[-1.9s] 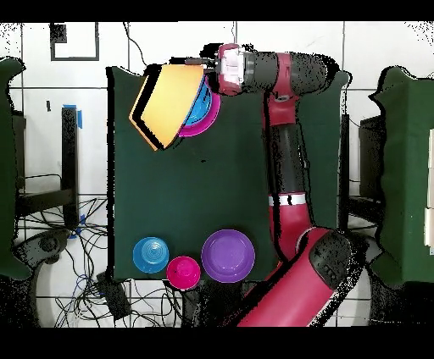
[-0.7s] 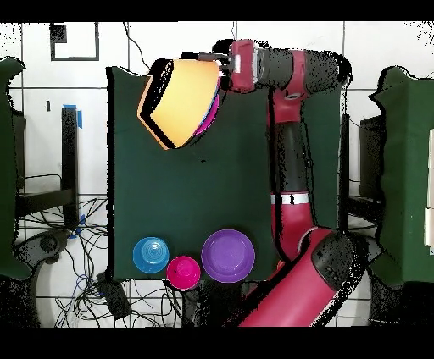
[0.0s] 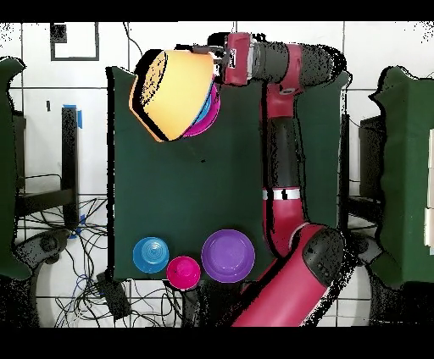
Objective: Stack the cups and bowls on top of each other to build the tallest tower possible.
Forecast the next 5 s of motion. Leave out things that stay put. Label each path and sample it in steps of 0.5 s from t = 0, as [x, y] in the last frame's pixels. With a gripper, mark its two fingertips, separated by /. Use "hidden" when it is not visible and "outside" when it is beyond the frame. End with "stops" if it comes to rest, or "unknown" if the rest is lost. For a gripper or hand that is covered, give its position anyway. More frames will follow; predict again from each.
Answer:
orange bowl: [179, 90] [175, 83] [176, 81] [180, 85] [184, 87] [192, 89] [200, 88] [201, 75] [213, 84] [211, 75] [200, 56]
gripper: [196, 56]/[196, 56] [192, 51]/[192, 51] [200, 41]/[200, 41] [203, 50]/[203, 50] [205, 54]/[205, 54] [209, 54]/[209, 54] [208, 64]/[210, 43] [208, 65]/[211, 43] [209, 65]/[211, 43] [208, 61]/[211, 40] [206, 42]/[212, 20]

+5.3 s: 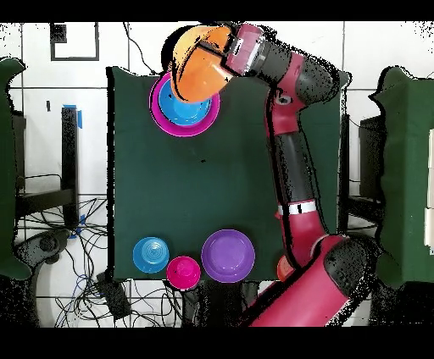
orange bowl: [202, 64] [184, 83] [183, 92] stops
gripper: [202, 40]/[210, 21] [169, 49]/[177, 30] [131, 73]/[138, 54] [125, 83]/[131, 64] [123, 78]/[129, 58] [136, 63]/[140, 45] [155, 68]/[158, 52] [177, 77]/[180, 61] [204, 69]/[209, 53] [220, 82]/[229, 65] [254, 89]/[265, 73]

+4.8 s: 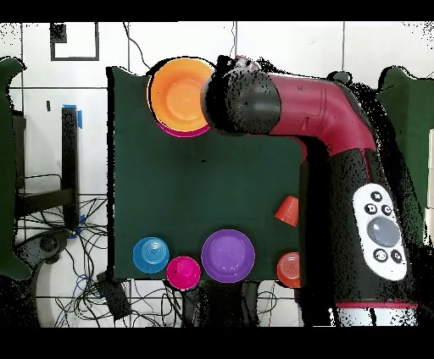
gripper: [227, 85]/[237, 69] [277, 96]/[289, 80] [320, 124]/[333, 110] [325, 150]/[339, 140] [319, 167]/[333, 160] [305, 185]/[319, 180] [297, 197]/[310, 192] [297, 214]/[310, 209] [300, 225]/[313, 220] [304, 230]/[316, 226] [302, 237]/[315, 233]

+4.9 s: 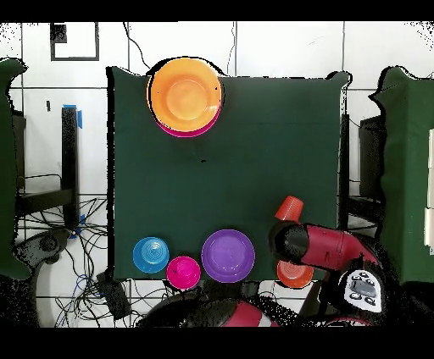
gripper: [302, 237]/[315, 233] [301, 248]/[314, 245] [297, 264]/[310, 262] [289, 279]/[301, 277] [281, 278]/[293, 276] [276, 287]/[287, 284] [276, 290]/[287, 287] [279, 285]/[290, 281] [281, 279]/[291, 275] [286, 260]/[297, 257] [290, 250]/[302, 247]

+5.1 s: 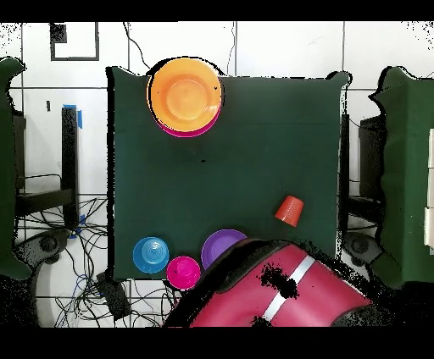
wide red-orange cup: hidden hidden [292, 263] [289, 259] [283, 262] [281, 259] [280, 256] [282, 250] [287, 244] [285, 230] [272, 217]
gripper: [291, 249]/[302, 245] [291, 248]/[302, 244] [288, 250]/[299, 246] [289, 251]/[300, 247] [285, 247]/[294, 243] [291, 246]/[294, 245] [292, 244]/[294, 243] [300, 241]/[300, 241] [306, 236]/[306, 236] [309, 223]/[309, 223] [291, 204]/[291, 204]

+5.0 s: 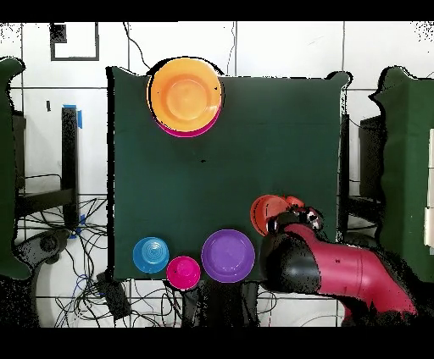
wide red-orange cup: [272, 217] [248, 196] [224, 170] hidden [203, 114] [199, 97] [195, 75] [187, 63] [178, 52] [176, 41] [181, 34]
gripper: [291, 204]/[291, 204] [272, 186]/[272, 186] [251, 161]/[251, 161] [237, 127]/[237, 127] [225, 98]/[225, 98] [221, 82]/[221, 82] [215, 62]/[215, 62] [204, 54]/[204, 54] [196, 41]/[196, 41] [197, 27]/[197, 27] [200, 20]/[200, 20]

